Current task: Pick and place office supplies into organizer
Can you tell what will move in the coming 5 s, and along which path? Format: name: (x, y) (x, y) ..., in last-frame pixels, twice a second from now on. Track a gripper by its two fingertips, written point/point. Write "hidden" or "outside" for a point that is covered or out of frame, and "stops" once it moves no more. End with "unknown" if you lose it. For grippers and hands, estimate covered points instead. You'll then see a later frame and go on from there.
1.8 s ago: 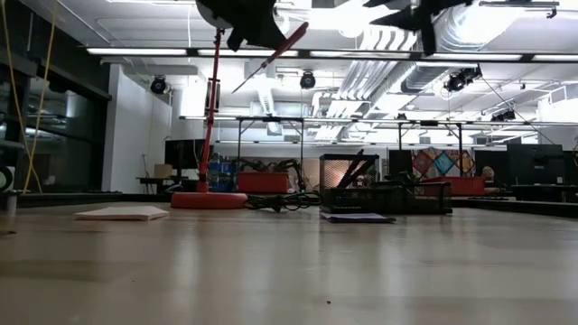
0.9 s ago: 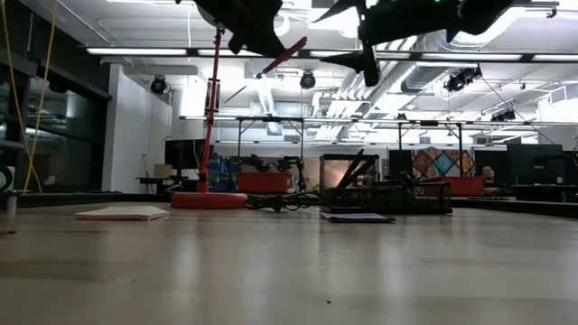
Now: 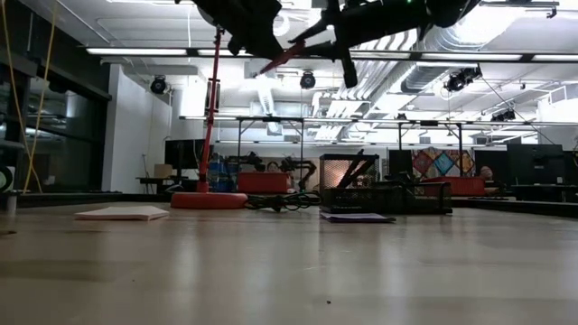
red-handled scissors: (266, 71) (309, 81) (339, 95) (350, 113) (337, 129) (334, 132) (339, 136) (347, 150) (351, 160) stops
robot's left gripper: (284, 58)/(284, 58) (273, 53)/(278, 49) (262, 60)/(265, 53) (249, 47)/(251, 38) (249, 46)/(251, 38) (249, 44)/(252, 36) (249, 45)/(252, 36) (249, 45)/(252, 37) (250, 44)/(252, 36) (244, 54)/(243, 46) (167, 98)/(159, 88)
robot's right gripper: (289, 43)/(291, 48) (328, 55)/(329, 55) (360, 71)/(361, 71) (368, 86)/(368, 86) (347, 106)/(348, 106) (350, 111)/(351, 111) (354, 114)/(355, 115) (354, 117)/(359, 119) (338, 92)/(344, 98) (335, 60)/(342, 67) (357, 70)/(361, 77)

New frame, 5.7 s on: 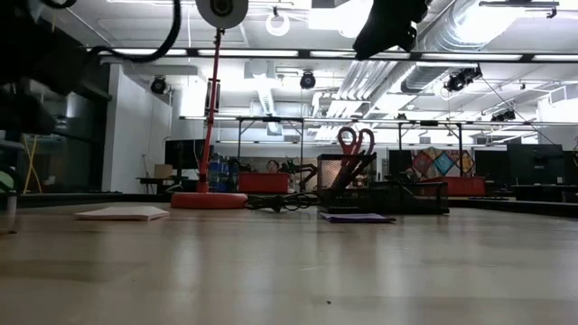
orange pencil: (4, 232) (4, 232) (5, 230) (5, 229) (5, 229) (5, 229) (5, 229) (5, 229) (7, 230) (17, 231) (33, 225)
robot's left gripper: outside outside outside outside outside outside outside outside outside outside (25, 196)/(25, 196)
robot's right gripper: (355, 50)/(357, 58) (350, 47)/(353, 55) (349, 48)/(351, 55) (356, 50)/(357, 58) (365, 57)/(366, 65) (361, 60)/(363, 69) (360, 59)/(365, 69) (345, 47)/(351, 59) stops

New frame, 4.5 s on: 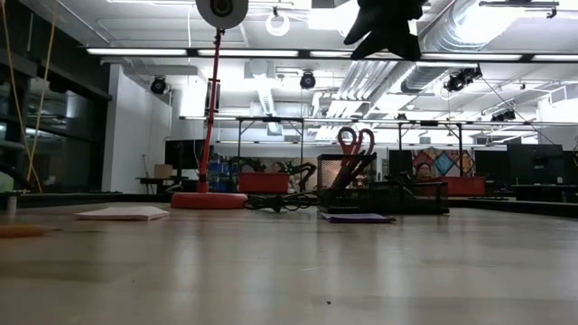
orange pencil: (16, 231) (33, 225) (37, 222) (41, 220) (42, 219) (42, 219) (42, 219) (42, 219) (42, 219) (50, 220) (52, 220)
robot's left gripper: outside (22, 199)/(22, 199) outside outside outside outside outside outside outside outside outside
robot's right gripper: (346, 45)/(352, 57) (346, 45)/(351, 57) (352, 43)/(357, 55) (355, 38)/(359, 50) (346, 26)/(350, 39) (344, 28)/(348, 40) stops

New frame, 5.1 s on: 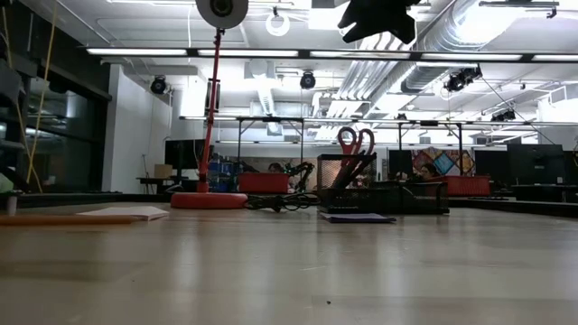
orange pencil: (52, 220) (52, 220) (52, 220) (50, 221) (48, 223) (52, 216) (59, 206) (61, 200) hidden hidden hidden
robot's left gripper: outside (56, 174)/(47, 170) (48, 201)/(41, 198) (21, 224)/(7, 224) outside outside (18, 217)/(18, 217) outside (78, 147)/(77, 146) (144, 60)/(144, 60) (40, 41)/outside
robot's right gripper: (340, 28)/(344, 39) (335, 45)/(340, 57) (331, 29)/(335, 44) (332, 28)/(337, 43) (329, 32)/(334, 47) (324, 40)/(330, 53) (325, 40)/(330, 53) (327, 27)/(331, 44) (310, 19)/(313, 49) (357, 39)/(357, 69) (369, 84)/(369, 105)

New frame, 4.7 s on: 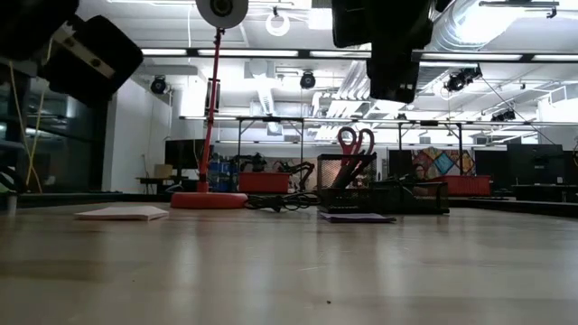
orange pencil: hidden hidden hidden hidden hidden hidden hidden (397, 240) (408, 240) (419, 239) (419, 239)
robot's left gripper: (39, 30)/(39, 29) (12, 56)/outside outside outside outside outside (274, 276)/(269, 279) (325, 249)/(325, 249) (401, 136)/(407, 129) (437, 80)/(454, 50) (228, 107)/(217, 90)
robot's right gripper: (375, 70)/(375, 95) (365, 92)/(366, 112) (427, 117)/(421, 132) (472, 130)/(462, 143) (473, 136)/(462, 149) (481, 137)/(470, 149) (469, 106)/(463, 119) (460, 91)/(459, 101) (477, 67)/(475, 80) (480, 48)/(478, 61) (452, 49)/(458, 61)

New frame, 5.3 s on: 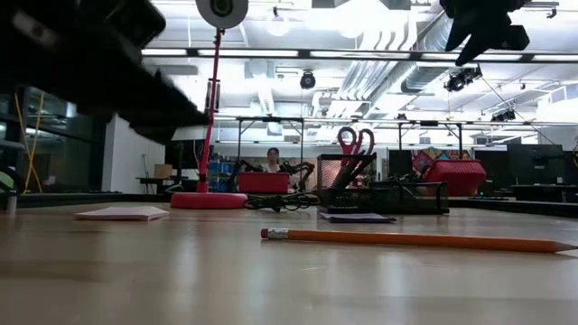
orange pencil: (419, 239) (419, 239) (419, 239) (419, 239) (421, 226) (424, 202) (427, 178) (403, 118) (354, 25) (345, 0) (367, 11)
robot's left gripper: (210, 129)/(199, 122) (224, 156)/(209, 150) (288, 171)/(273, 165) (318, 217)/(309, 218) (311, 243)/(303, 247) (309, 265)/(308, 266) (302, 214)/(301, 213) (316, 88)/(315, 86) (317, 22)/(316, 20) (321, 17)/(320, 15) (329, 29)/(329, 28)
robot's right gripper: (448, 53)/(457, 65) (430, 67)/(440, 78) (423, 74)/(433, 86) (426, 66)/(436, 79) (426, 64)/(436, 77) (428, 63)/(438, 76) (420, 42)/(428, 60) (410, 4)/(421, 41) outside/(436, 24) outside/(436, 11) outside/(413, 15)

